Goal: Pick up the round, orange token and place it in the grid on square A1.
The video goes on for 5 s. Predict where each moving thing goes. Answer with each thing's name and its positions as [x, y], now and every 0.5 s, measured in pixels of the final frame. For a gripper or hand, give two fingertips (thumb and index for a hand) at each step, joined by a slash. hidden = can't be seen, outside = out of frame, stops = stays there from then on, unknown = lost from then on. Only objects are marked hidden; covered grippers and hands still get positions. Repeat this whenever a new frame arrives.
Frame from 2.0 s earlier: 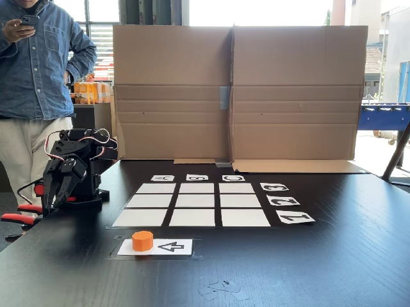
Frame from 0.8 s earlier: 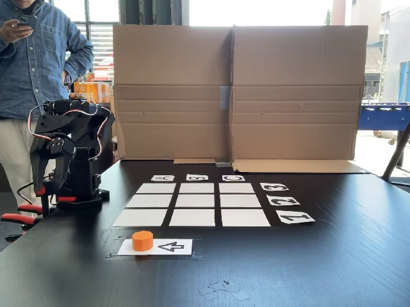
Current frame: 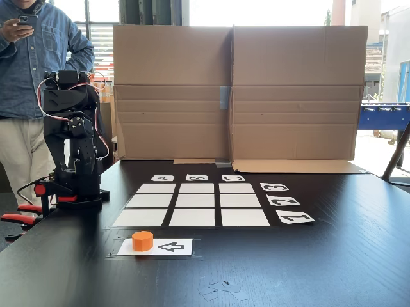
round orange token: [143, 241] [143, 241] [143, 241] [143, 241] [143, 241] [143, 241] [142, 236] [142, 228] [139, 206] [133, 162] [132, 170]
black robot gripper: [61, 175]/[86, 171] [92, 189]/[121, 185] [114, 209]/[145, 203] [126, 231]/[158, 224] [128, 238]/[159, 231] [129, 244]/[159, 238] [130, 242]/[158, 236] [130, 233]/[155, 228] [128, 211]/[151, 205] [122, 167]/[145, 160] [121, 175]/[142, 164]

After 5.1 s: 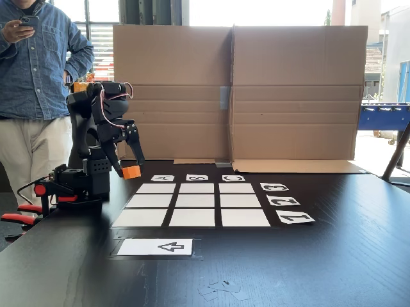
round orange token: [131, 172] [132, 189] [133, 203] [135, 207] [136, 211] stops
black robot gripper: [121, 177]/[142, 165] [122, 194]/[141, 188] [124, 207]/[142, 202] [125, 211]/[144, 206] [127, 215]/[146, 210] [128, 216]/[147, 211] [128, 217]/[148, 211] [130, 215]/[154, 207] [130, 201]/[158, 191] [129, 178]/[160, 166] [126, 136]/[135, 132]
hand on the left: [20, 22]/[33, 28] [19, 23]/[32, 28] [19, 24]/[31, 29] [13, 42]/[23, 51] [8, 56]/[16, 69] outside outside [4, 82]/[4, 90] outside outside [5, 72]/[8, 92]
hand on the right: [65, 75]/[64, 84] [65, 75]/[63, 84] [64, 75]/[63, 84] [66, 78]/[65, 89] [67, 83]/[67, 95] [57, 73]/[61, 82] [34, 5]/[31, 0] [25, 3]/[21, 0] [25, 2]/[20, 0] [31, 2]/[27, 0] [38, 71]/[40, 83]

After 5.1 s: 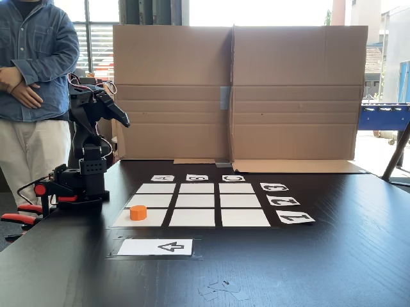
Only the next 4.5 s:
black robot gripper: [126, 127]/[129, 125] [80, 130]/[95, 123] [50, 140]/[68, 132] [47, 159]/[52, 158] [41, 174]/[45, 174] [40, 190]/[43, 190] [38, 193]/[41, 194] stops
hand on the right: [40, 87]/[43, 102] [40, 95]/[41, 108] [40, 99]/[41, 112] stops

